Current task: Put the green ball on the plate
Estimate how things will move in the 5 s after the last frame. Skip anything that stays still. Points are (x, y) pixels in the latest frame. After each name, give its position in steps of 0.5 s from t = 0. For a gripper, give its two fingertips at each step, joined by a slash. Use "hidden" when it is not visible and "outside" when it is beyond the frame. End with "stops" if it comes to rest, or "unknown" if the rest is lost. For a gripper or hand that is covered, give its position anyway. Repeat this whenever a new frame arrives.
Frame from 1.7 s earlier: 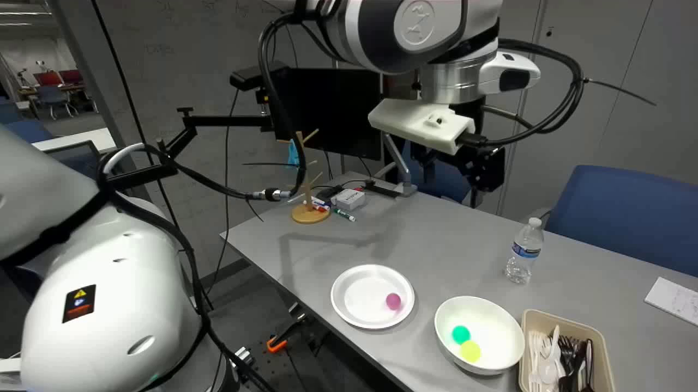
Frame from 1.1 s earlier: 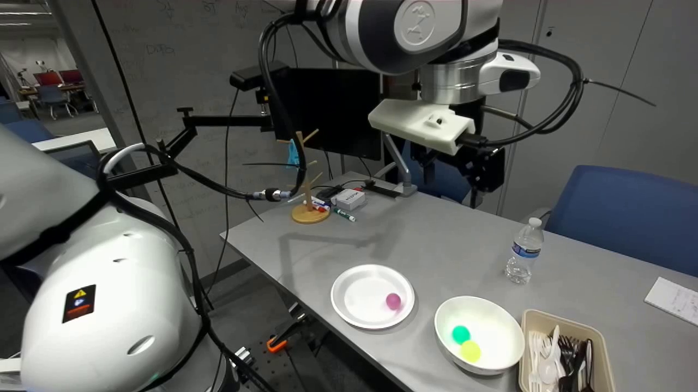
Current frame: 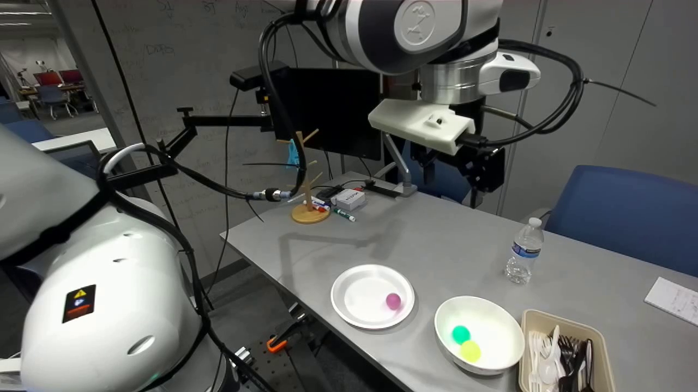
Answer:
gripper: (477, 205)/(433, 185) (477, 205)/(433, 185) (475, 210)/(432, 189) (476, 214)/(433, 193) (471, 219)/(429, 197) (486, 194)/(444, 174) (499, 176)/(458, 158) (500, 190)/(460, 170) (499, 253)/(465, 228) (489, 281)/(457, 253) (486, 288)/(454, 260)

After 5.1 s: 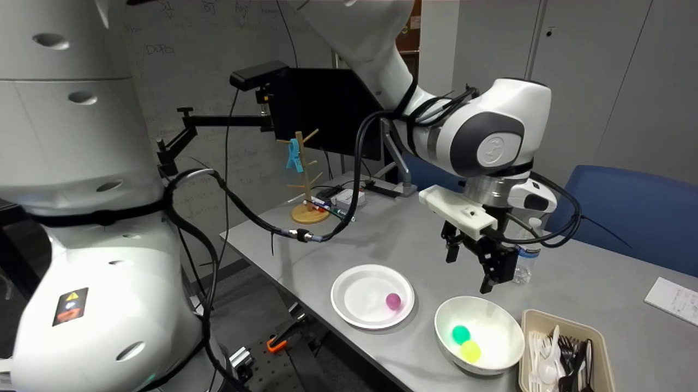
green ball: (461, 334) (461, 334) (461, 334) (461, 334) (462, 335) (465, 338) (468, 341) (483, 352) (481, 350) (479, 349) (474, 341)
yellow ball: (470, 351) (470, 351) (470, 351) (470, 351) (471, 349) (474, 341) (477, 333) stops
gripper: (485, 292)/(453, 264) (488, 314)/(453, 287) (491, 321)/(455, 294) (490, 335)/(454, 308) (498, 344)/(461, 319) (496, 355)/(458, 332) (495, 358)/(457, 336) (496, 362)/(458, 339) (495, 362)/(465, 344) (491, 360)/(472, 349) (485, 354)/(467, 344)

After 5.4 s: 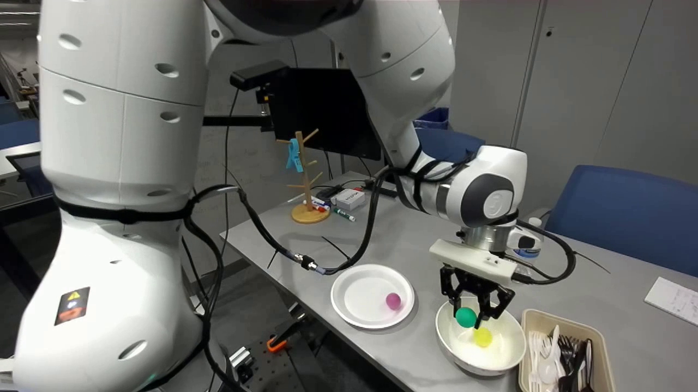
green ball: (466, 317) (429, 291) (398, 277) (383, 280) (377, 287) stops
gripper: (478, 328)/(459, 319) (440, 299)/(423, 292) (409, 281)/(394, 277) (392, 283)/(377, 279) (385, 291)/(372, 287) (390, 288)/(363, 280) (388, 280)/(357, 272) (396, 266)/(363, 256) (406, 257)/(371, 245) stops

